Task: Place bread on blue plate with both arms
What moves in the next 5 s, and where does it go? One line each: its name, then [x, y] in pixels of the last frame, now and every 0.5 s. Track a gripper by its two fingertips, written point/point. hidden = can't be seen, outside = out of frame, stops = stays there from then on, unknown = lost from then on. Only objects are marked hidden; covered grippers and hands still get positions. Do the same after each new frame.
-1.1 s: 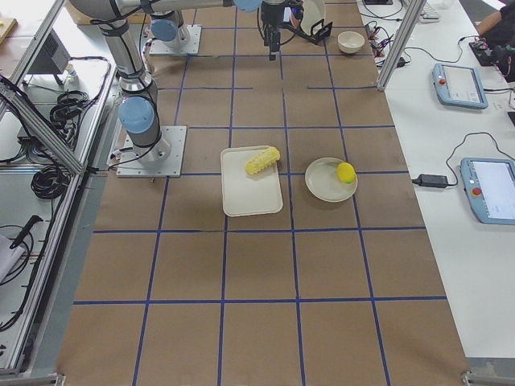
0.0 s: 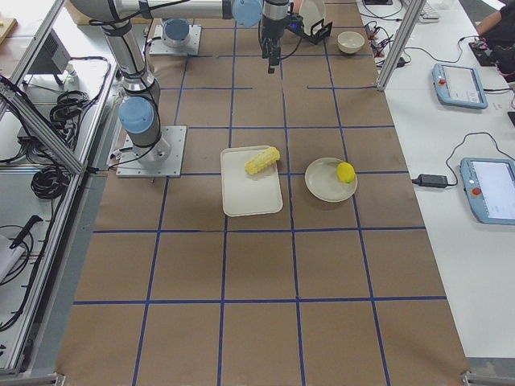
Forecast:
yellow ridged bread: [262, 160] [262, 160] [263, 159] [264, 154] [264, 149] [264, 124] [263, 90] [262, 68] [261, 62] [260, 63] [266, 66]
blue plate: [279, 8] [279, 8] [279, 8] [278, 8] [278, 8] hidden hidden hidden [260, 25] [271, 52] [277, 68]
black robot gripper: [271, 73]/[271, 68] [273, 124]/[270, 118] [273, 159]/[269, 153] [272, 155]/[269, 150] [271, 151]/[268, 146] [269, 127]/[267, 121] [266, 94]/[266, 88] [264, 71]/[264, 65] [263, 65]/[263, 59] [262, 66]/[263, 60] [267, 69]/[268, 63]

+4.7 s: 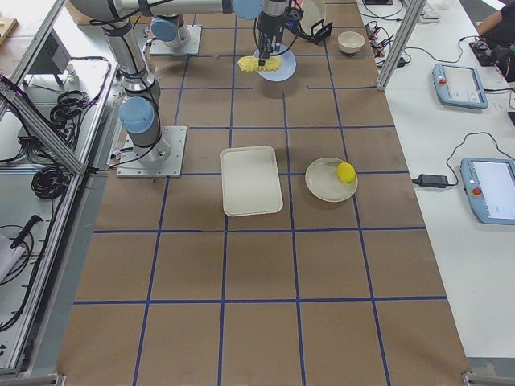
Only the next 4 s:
yellow ridged bread: [260, 64] [270, 68] [280, 73] [288, 77] stops
blue plate: [275, 64] [277, 71] [280, 79] [282, 85] stops
black robot gripper: [262, 66]/[262, 60] [272, 70]/[272, 65] [282, 75]/[281, 70] [291, 79]/[290, 74] [297, 80]/[295, 73] [300, 76]/[297, 70] [298, 70]/[296, 65] [293, 71]/[291, 65] [289, 71]/[287, 66]

